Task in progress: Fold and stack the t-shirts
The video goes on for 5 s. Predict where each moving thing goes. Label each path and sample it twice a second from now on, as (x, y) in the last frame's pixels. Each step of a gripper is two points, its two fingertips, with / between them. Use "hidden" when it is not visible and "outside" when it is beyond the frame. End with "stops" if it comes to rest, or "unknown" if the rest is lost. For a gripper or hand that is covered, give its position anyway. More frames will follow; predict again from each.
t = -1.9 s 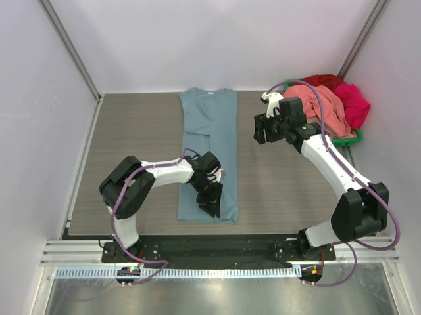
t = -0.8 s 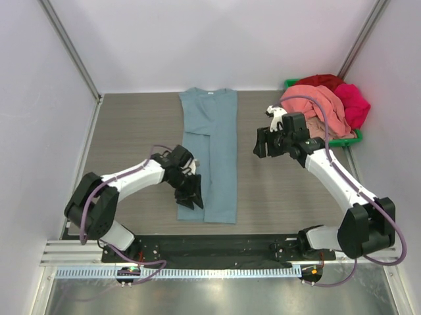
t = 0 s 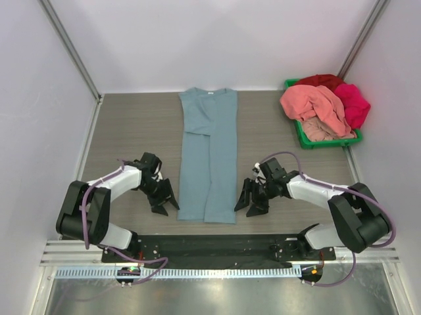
blue-grey t-shirt: (209, 156) (209, 156) (209, 156) (209, 152) (209, 140) (209, 136) (209, 134) stops
robot's left gripper: (168, 214)/(178, 208) (175, 215)/(181, 212) (180, 215)/(182, 214) (183, 209)/(183, 209) (185, 175)/(185, 175) (185, 156)/(185, 156) (187, 143)/(187, 143) (187, 140)/(187, 139) (185, 138)/(186, 138) (172, 144)/(184, 139) (178, 169)/(185, 163)
robot's right gripper: (235, 209)/(246, 214) (229, 214)/(238, 219) (231, 219)/(234, 220) (234, 211)/(234, 211) (234, 177)/(235, 177) (233, 154)/(233, 154) (234, 144)/(234, 144) (232, 138)/(232, 138) (231, 134)/(232, 135) (234, 139)/(243, 143) (239, 167)/(247, 172)

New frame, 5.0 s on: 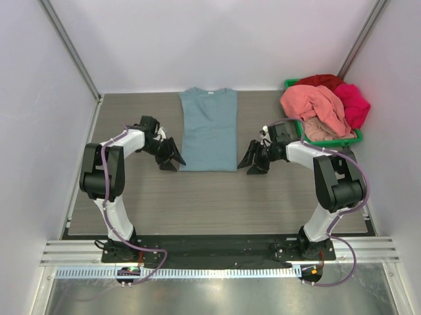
blue-grey t-shirt: (209, 131) (209, 131) (209, 131) (209, 131) (210, 132) (214, 132) (218, 137) (219, 136) (220, 129) (221, 123) (221, 122)
robot's left gripper: (177, 169)/(185, 163) (180, 167)/(186, 162) (179, 170)/(186, 164) (181, 171)/(186, 167) (185, 171)/(185, 171) (185, 161)/(185, 161) (188, 161)/(188, 161) (191, 135)/(191, 135) (198, 111)/(198, 111) (186, 99)/(199, 98) (182, 120)/(196, 116)
robot's right gripper: (239, 167)/(247, 172) (236, 168)/(244, 173) (230, 165)/(237, 170) (230, 166)/(236, 170) (233, 172)/(234, 172) (236, 166)/(236, 166) (243, 170)/(243, 170) (245, 152)/(245, 153) (248, 117)/(248, 117) (243, 99)/(250, 103) (240, 107)/(247, 111)

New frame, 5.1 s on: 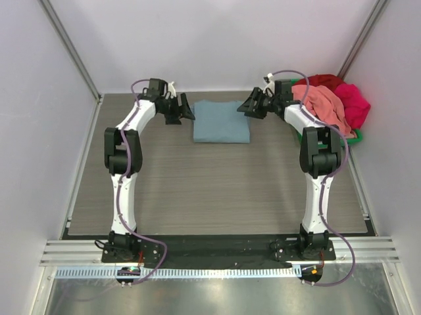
blue-grey t-shirt: (221, 122) (221, 122) (221, 122) (199, 123) (161, 124) (135, 124) (132, 122) (128, 121) (127, 134) (128, 153) (125, 171)
robot's left gripper: (182, 123)/(195, 118) (193, 121)/(199, 115) (200, 121)/(202, 120) (192, 124)/(193, 124) (139, 127)/(139, 127) (107, 116)/(107, 116) (105, 118)/(106, 118) (106, 115)/(107, 115) (106, 129)/(106, 129) (111, 153)/(111, 153) (102, 188)/(102, 188)
robot's right gripper: (238, 111)/(244, 115) (233, 123)/(239, 126) (231, 123)/(238, 127) (239, 117)/(246, 120) (252, 111)/(259, 112) (254, 114)/(262, 115) (261, 106)/(269, 106) (261, 106)/(270, 105) (259, 107)/(268, 106) (257, 114)/(265, 114) (254, 115)/(262, 115)

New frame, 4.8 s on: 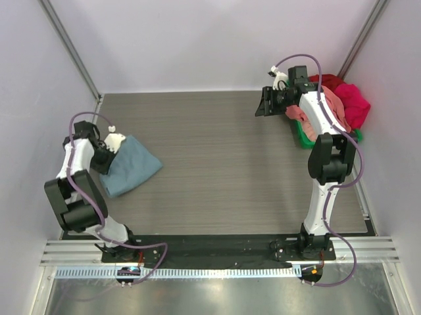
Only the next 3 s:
blue-grey t-shirt: (128, 166) (118, 180) (109, 194) (103, 204) stops
robot's left gripper: (106, 173)/(107, 173) (90, 212)/(91, 212) (72, 191)/(72, 191) (81, 205)/(81, 205) (76, 202)/(80, 204) (69, 151)/(93, 162) (113, 117)/(135, 119)
robot's right gripper: (255, 115)/(263, 115) (253, 115)/(261, 115) (253, 117)/(260, 116) (252, 117)/(259, 116) (252, 115)/(259, 115) (253, 114)/(261, 114) (257, 100)/(279, 100)

